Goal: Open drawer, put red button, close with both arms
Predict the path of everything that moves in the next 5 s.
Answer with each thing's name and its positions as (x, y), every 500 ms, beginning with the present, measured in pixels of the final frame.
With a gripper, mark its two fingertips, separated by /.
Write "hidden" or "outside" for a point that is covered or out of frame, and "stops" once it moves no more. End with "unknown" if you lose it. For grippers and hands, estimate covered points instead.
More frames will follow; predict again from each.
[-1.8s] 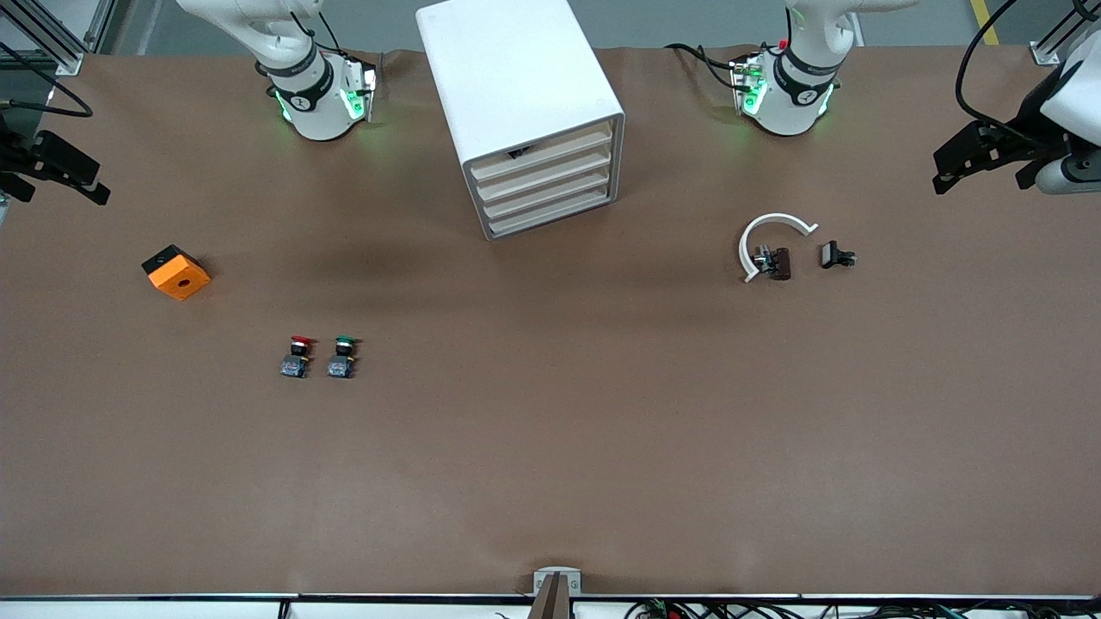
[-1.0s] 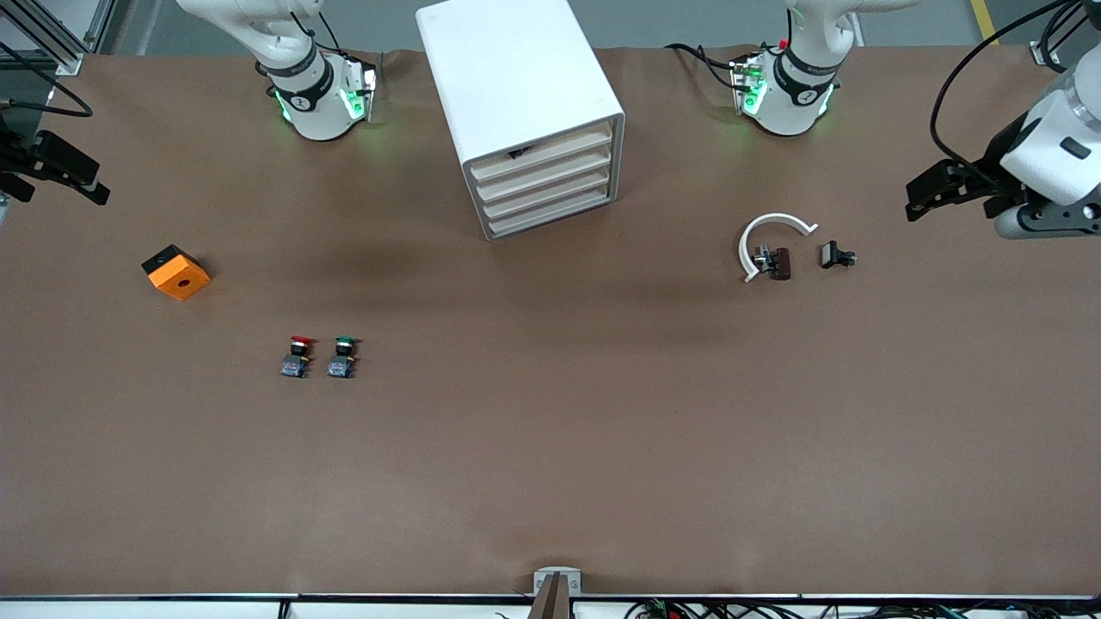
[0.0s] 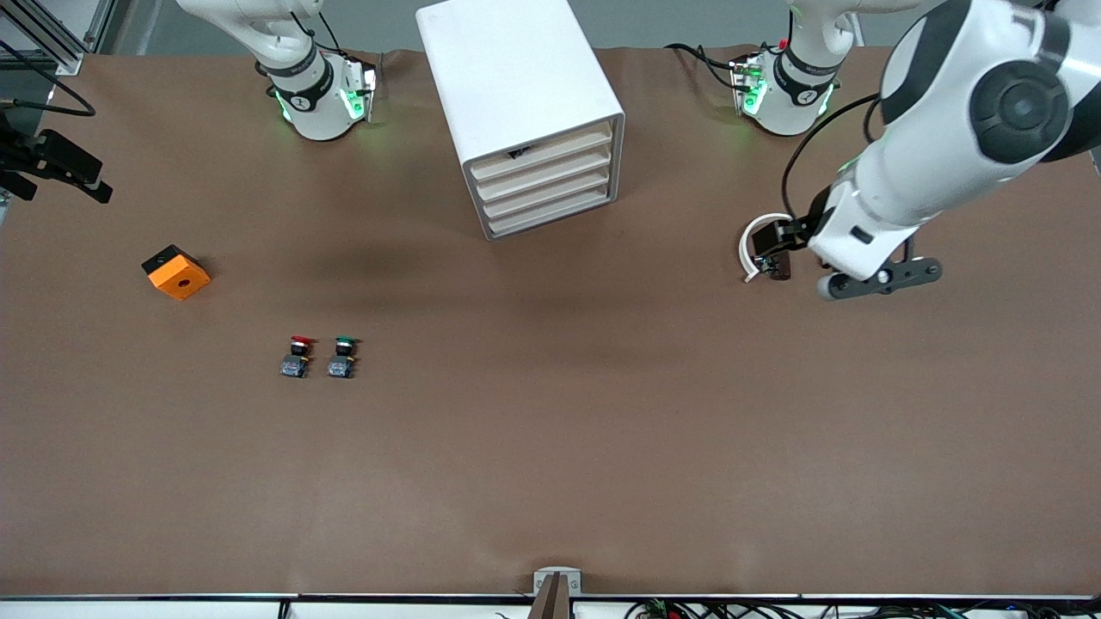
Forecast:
robot's left gripper: (763, 252)/(824, 241) (700, 275)/(756, 258) (661, 284)/(712, 257) (622, 299)/(670, 271) (579, 294)/(624, 267) (554, 275)/(585, 233) (559, 279)/(561, 228) (554, 248)/(547, 202) (554, 227)/(549, 186) (546, 206)/(541, 168) (538, 188)/(535, 160)
robot's right gripper: (35, 194)/(106, 197) (33, 193)/(105, 197) (34, 193)/(107, 198) (32, 192)/(104, 198) (32, 192)/(105, 198) (33, 192)/(105, 198) (32, 192)/(104, 197) (46, 207)/(115, 213) (54, 222)/(122, 228) (88, 274)/(152, 279) (139, 332)/(196, 338)

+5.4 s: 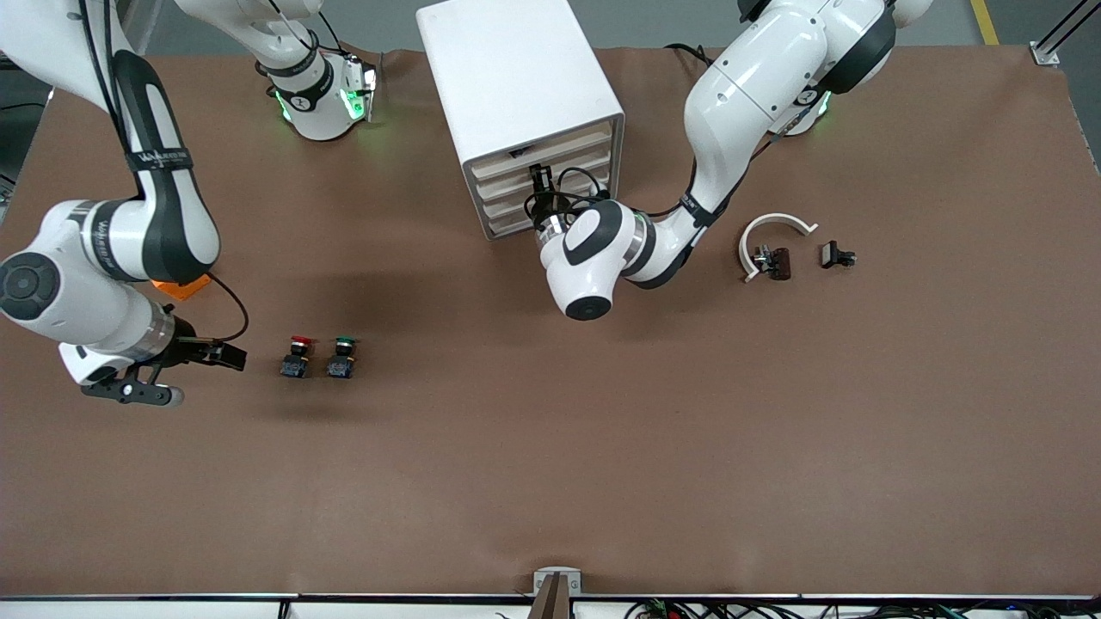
red push button: (296, 358) (296, 358) (296, 358) (296, 358) (296, 358) (297, 363) (297, 367) (334, 339) (379, 303) (451, 244) (509, 203)
white cabinet drawer: (533, 144) (541, 164) (549, 182) (551, 188) stops
robot's left gripper: (534, 170)/(533, 166) (540, 184)/(540, 180) (552, 215)/(552, 211) (549, 246)/(548, 230) (565, 301)/(560, 258) (604, 344)/(607, 289) (669, 375)/(684, 320) (695, 392)/(724, 345) (707, 392)/(749, 356) (728, 394)/(775, 363) (734, 395)/(781, 365)
robot's right gripper: (188, 359)/(238, 366) (235, 369)/(281, 376) (250, 364)/(294, 371) (258, 367)/(301, 375) (270, 361)/(309, 369) (302, 354)/(317, 357) (291, 356)/(306, 359) (291, 344)/(307, 347) (360, 297)/(376, 303) (451, 230)/(466, 241) (518, 180)/(532, 192)

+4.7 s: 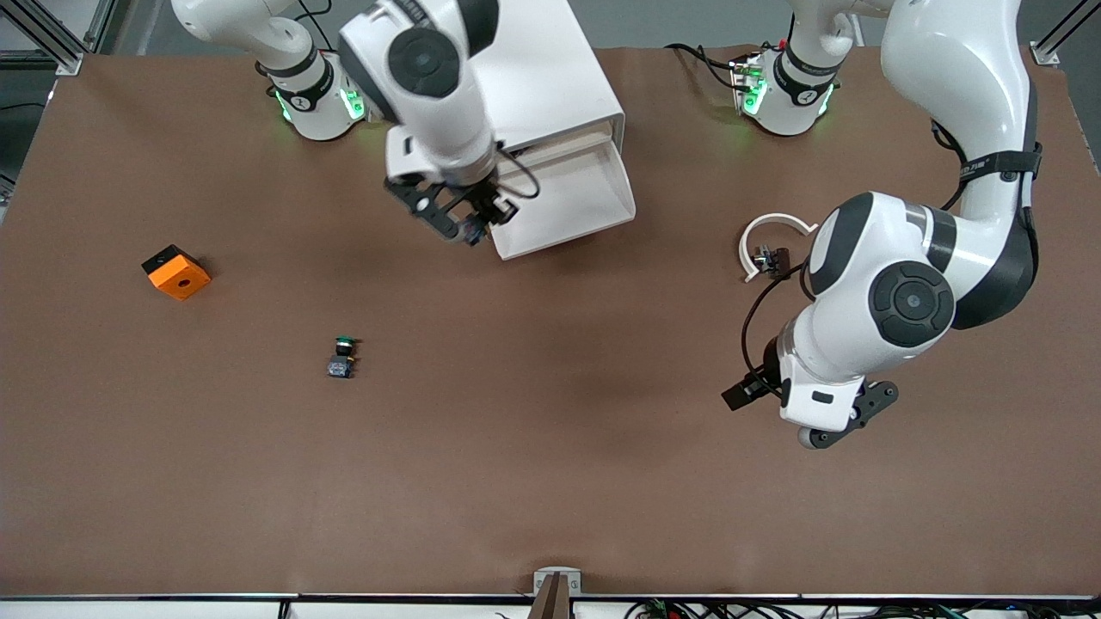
red push button: (478, 222) (523, 194) (544, 202) (558, 206) (559, 210) (559, 210) (559, 210) (559, 210) hidden hidden hidden
white cabinet drawer: (552, 193) (552, 193) (552, 193) (552, 193) (552, 193) (552, 193) (552, 193) (552, 193) (546, 177) (539, 158) (533, 144)
robot's left gripper: (734, 396)/(781, 365) (732, 395)/(779, 365) (730, 394)/(777, 364) (725, 393)/(772, 363) (711, 396)/(755, 363) (673, 385)/(716, 352) (608, 341)/(653, 320) (573, 278)/(620, 266) (548, 245)/(595, 237) (524, 212)/(569, 202) (513, 196)/(557, 184)
robot's right gripper: (480, 207)/(494, 218) (528, 180)/(542, 191) (549, 189)/(562, 200) (560, 192)/(572, 202) (554, 184)/(581, 208) (535, 182)/(574, 213) (429, 224)/(479, 253) (242, 276)/(305, 287) (60, 284)/(127, 280) (31, 273)/(102, 270) (5, 260)/(78, 259)

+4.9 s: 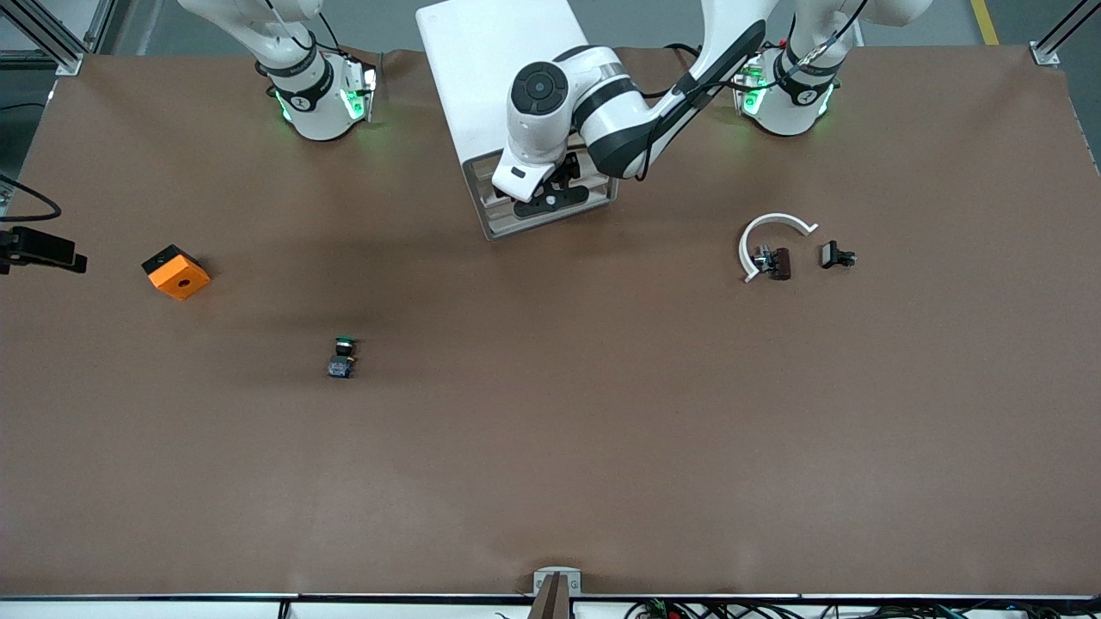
robot's left gripper: (513, 196)/(557, 184) (513, 196)/(557, 184) (509, 203)/(555, 192) (521, 217)/(565, 208) (511, 203)/(555, 194) (503, 223)/(547, 212) (579, 330)/(621, 308) (708, 404)/(751, 375) (847, 405)/(899, 378) (928, 359)/(986, 338) (936, 315)/(1003, 298)
robot's right gripper: (10, 266)/(81, 265) (2, 250)/(78, 244) (24, 234)/(98, 222) (23, 222)/(99, 210) (17, 207)/(92, 204) (34, 194)/(103, 197) stops

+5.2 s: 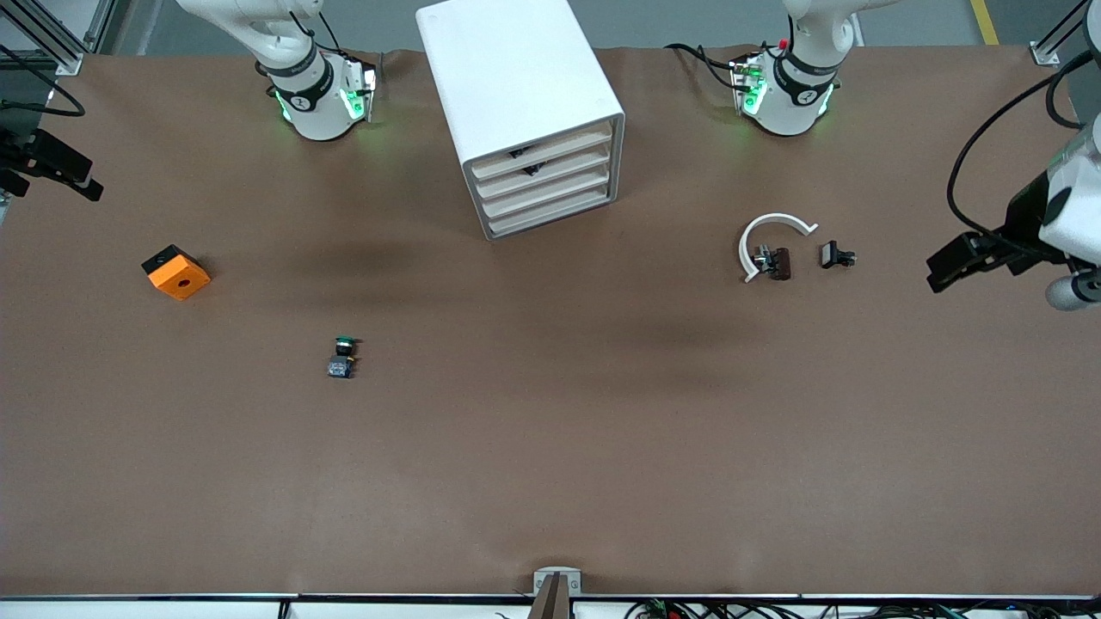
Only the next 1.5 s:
robot's left gripper: (935, 289)/(1007, 272) (953, 231)/(1029, 223) (957, 203)/(1034, 195) (959, 202)/(1035, 194)

